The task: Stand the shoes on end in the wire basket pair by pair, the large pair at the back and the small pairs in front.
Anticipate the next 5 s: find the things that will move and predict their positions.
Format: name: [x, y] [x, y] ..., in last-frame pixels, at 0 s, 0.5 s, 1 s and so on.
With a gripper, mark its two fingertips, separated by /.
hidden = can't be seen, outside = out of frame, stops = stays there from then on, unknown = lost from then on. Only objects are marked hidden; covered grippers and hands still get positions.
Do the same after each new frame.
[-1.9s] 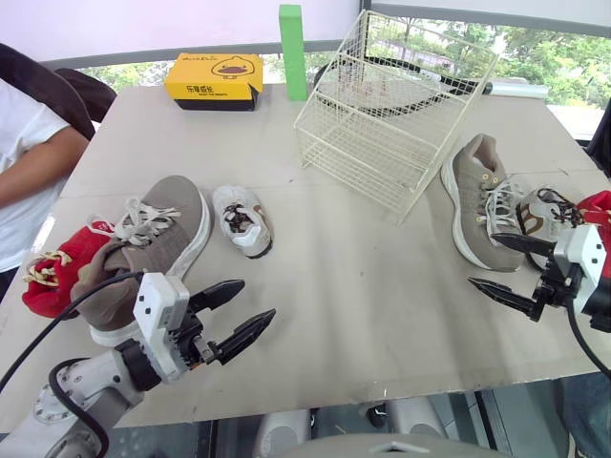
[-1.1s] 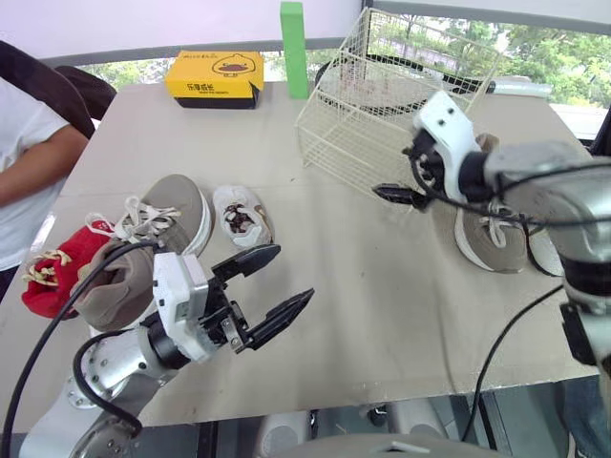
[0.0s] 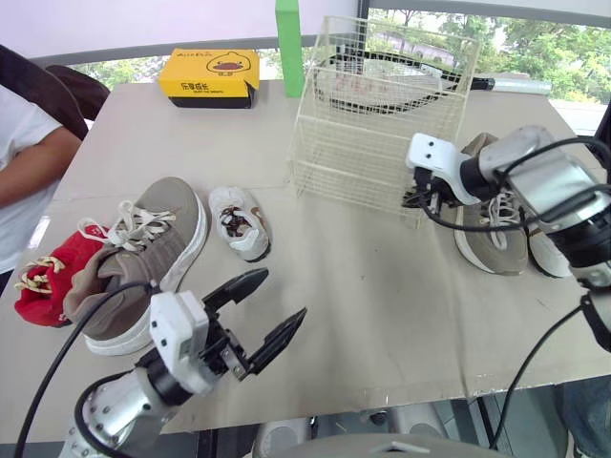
cream wire basket: [382, 120] [382, 143] [373, 153] [363, 158] stops
large grey sneaker: [143, 258] [143, 258] [143, 258] [143, 258] [143, 258] [143, 258] [145, 261] [149, 261] [162, 247] [262, 124] [349, 94]
small red shoe: [74, 270] [74, 270] [74, 270] [74, 270] [74, 270] [74, 270] [74, 270] [80, 265] [90, 260] [85, 263] [75, 269]
left gripper: [268, 271]/[306, 308] [260, 304]/[298, 346] [257, 312]/[295, 355] [255, 314]/[293, 357] [211, 291]/[253, 320] [156, 266]/[203, 277] [46, 284]/[100, 290] [64, 286]/[121, 293] [98, 278]/[139, 274] [186, 141]/[215, 155] [270, 94]/[286, 123]
right gripper: [405, 196]/[401, 204] [421, 222]/[418, 233] [418, 231]/[415, 243] [411, 237]/[407, 249] [393, 229]/[389, 263] [376, 225]/[373, 286] [360, 225]/[360, 295] [366, 237]/[371, 312] [372, 217]/[372, 291] [382, 70]/[372, 120] [384, 43]/[384, 78]

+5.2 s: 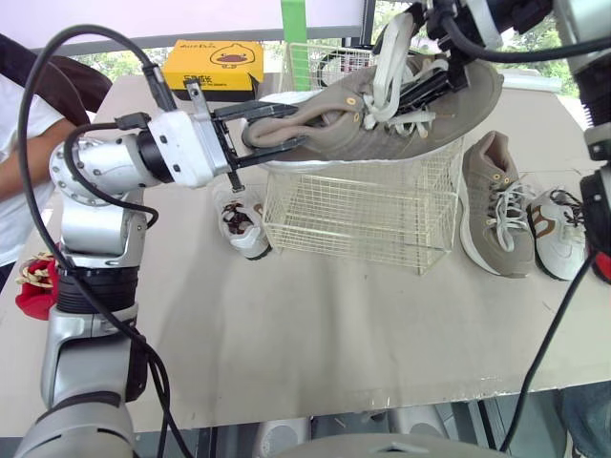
large grey sneaker: [374, 113] [375, 73] [350, 38] [310, 43] [327, 33] [360, 50] [355, 77] [358, 81] [360, 83] [355, 86] [354, 87]
small red shoe: [71, 272] [71, 272] [75, 267] [81, 261] [78, 263] [77, 264] [73, 267] [79, 262] stops
left gripper: [298, 109]/[307, 139] [238, 76]/[248, 93] [203, 56]/[220, 53] [284, 50]/[303, 50] [291, 15]/[308, 22] [325, 31]/[344, 57] [291, 64]/[309, 99] [236, 75]/[254, 86] [292, 161]/[307, 195] [339, 224]/[354, 280] [356, 232]/[374, 291]
right gripper: [382, 72]/[391, 105] [396, 37]/[400, 54] [383, 13]/[384, 26] [374, 35]/[361, 58] [429, 60]/[396, 95] [484, 110]/[437, 149] [479, 124]/[431, 165] [452, 127]/[418, 168] [473, 156]/[451, 182] [489, 188]/[483, 201] [499, 195]/[496, 203]

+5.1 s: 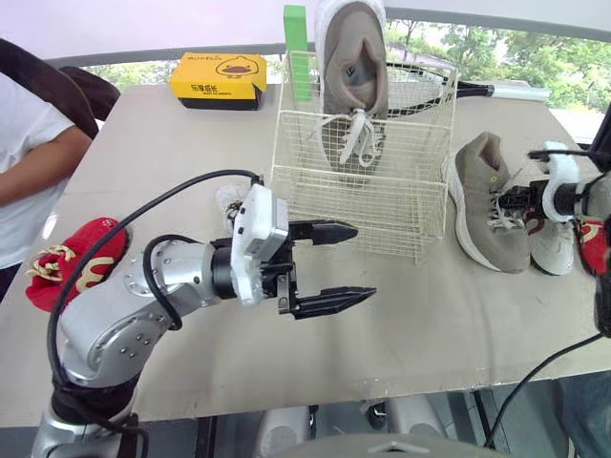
large grey sneaker: [354, 87] [338, 84] [344, 84] [337, 84] [328, 84] [328, 85] [339, 86] stops
large grey sneaker: [488, 204] [525, 24] [432, 14] [412, 46] [409, 76] [400, 86] [407, 90] stops
small white shoe: [243, 221] [243, 221] [243, 221] [243, 221] [243, 221] [243, 221] [243, 221] [245, 221] [292, 223] [351, 226] [382, 233]
small red shoe: [78, 263] [70, 273] [70, 273] [69, 274] [64, 278] [64, 278] [75, 269] stops
left gripper: [358, 231]/[377, 290] [350, 229]/[367, 286] [314, 192]/[345, 230] [310, 191]/[342, 229] [309, 198]/[340, 235] [240, 192]/[277, 208] [219, 229]/[259, 231] [235, 242]/[269, 236] [266, 236]/[296, 242] [301, 228]/[328, 252] [331, 226]/[347, 256]
right gripper: [500, 195]/[497, 203] [559, 0]/[556, 5] [456, 0]/[452, 11] [431, 31]/[425, 48] [430, 95]/[420, 103] [431, 119]/[407, 160] [419, 193]/[408, 255] [423, 215]/[414, 280] [431, 172]/[425, 243] [438, 118]/[437, 198] [410, 174]/[420, 231]

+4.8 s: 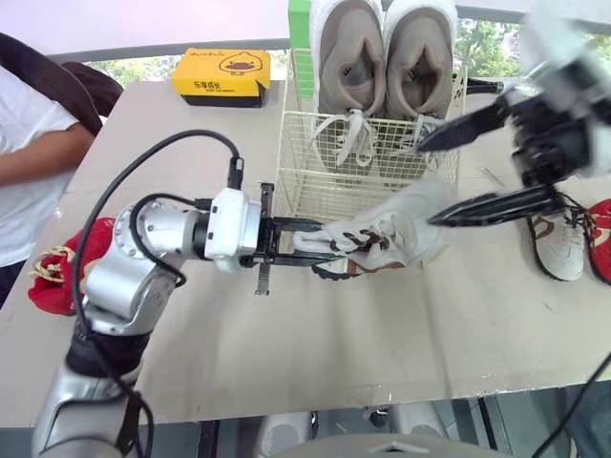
small white shoe: [380, 230] [385, 239] [368, 208] [328, 161] [321, 111] [313, 106] [313, 119] [331, 150] [331, 156] stops
small white shoe: [557, 236] [557, 236] [550, 233] [550, 233] [550, 233] [550, 233] [550, 233] [550, 233] [550, 233] [548, 231] [525, 191]
small red shoe: [78, 266] [74, 267] [63, 275] [82, 262] [76, 266] stops
left gripper: [323, 225]/[345, 256] [343, 228]/[349, 258] [281, 171]/[287, 191] [313, 181]/[340, 182] [304, 115]/[319, 120] [293, 109]/[308, 125] [280, 101]/[294, 121] [269, 84]/[282, 115] [356, 131]/[373, 160] [386, 207]/[405, 250] [373, 222]/[392, 267]
right gripper: [415, 148]/[427, 221] [401, 214]/[411, 246] [406, 189]/[399, 210] [370, 173]/[356, 187] [396, 159]/[369, 192] [456, 184]/[416, 240] [471, 183]/[427, 236] [490, 181]/[443, 225] [546, 190]/[522, 200] [578, 214]/[550, 227] [554, 185]/[527, 197]

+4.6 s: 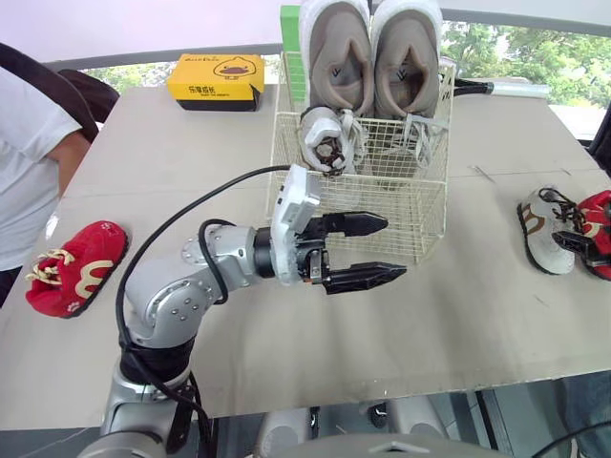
cream wire basket: [363, 156] [360, 156] [358, 156] [355, 156] [347, 159] [353, 160] [350, 159] [364, 157] [359, 156] stops
large grey sneaker: [343, 86] [338, 86] [334, 86] [329, 86] [318, 90] [325, 93] [319, 90] [338, 85] [333, 82] stops
large grey sneaker: [411, 90] [406, 90] [401, 90] [396, 90] [383, 92] [389, 94] [384, 93] [405, 90] [400, 87] [414, 81] [430, 81]
small white shoe: [330, 156] [328, 156] [326, 156] [325, 156] [318, 159] [323, 161] [318, 160] [333, 157] [328, 156] stops
small white shoe: [548, 231] [520, 181] [491, 131] [463, 81] [408, 129] [384, 170] [373, 171] [390, 171] [383, 167] [393, 150] [405, 146]
left gripper: [389, 222]/[408, 269] [369, 221]/[388, 266] [350, 220]/[368, 263] [330, 219]/[348, 260] [299, 224]/[334, 263] [282, 196]/[314, 226] [266, 198]/[299, 219] [243, 234]/[278, 265] [278, 237]/[307, 284] [296, 225]/[324, 271] [300, 220]/[326, 264]
right gripper: [582, 219]/[552, 236] [546, 177]/[521, 187] [510, 134]/[489, 138] [475, 91]/[458, 89] [414, 140]/[402, 140] [426, 160]/[375, 180] [404, 179]/[375, 232] [401, 118]/[368, 170] [392, 141]/[366, 166] [402, 130]/[389, 135] [423, 132]/[399, 136]

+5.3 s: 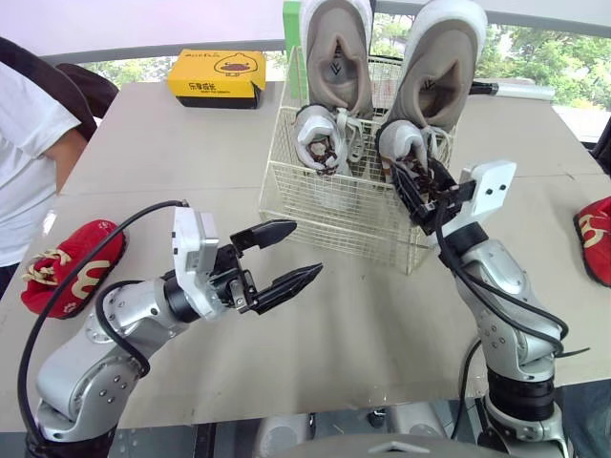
small white shoe: [404, 167] [388, 169] stops
small red shoe: [73, 269] [73, 269] [73, 269] [73, 269] [71, 231] [171, 182] [295, 174] [328, 202] [324, 190] [312, 185] [292, 148]
left gripper: [297, 223]/[323, 265] [231, 206]/[264, 226] [36, 273]/[80, 264] [25, 283]/[76, 281] [30, 270]/[89, 259] [129, 208]/[178, 225] [250, 161]/[272, 214] [281, 181]/[284, 225] [262, 200]/[271, 218] [288, 185]/[305, 183] [272, 136]/[289, 146]
right gripper: [428, 157]/[391, 164] [405, 152]/[377, 213] [345, 176]/[343, 260] [346, 199]/[346, 275] [353, 190]/[348, 262] [358, 114]/[352, 190] [354, 89]/[351, 154] [345, 157]/[344, 192] [344, 166]/[340, 184] [334, 173]/[327, 184] [355, 150]/[332, 181]

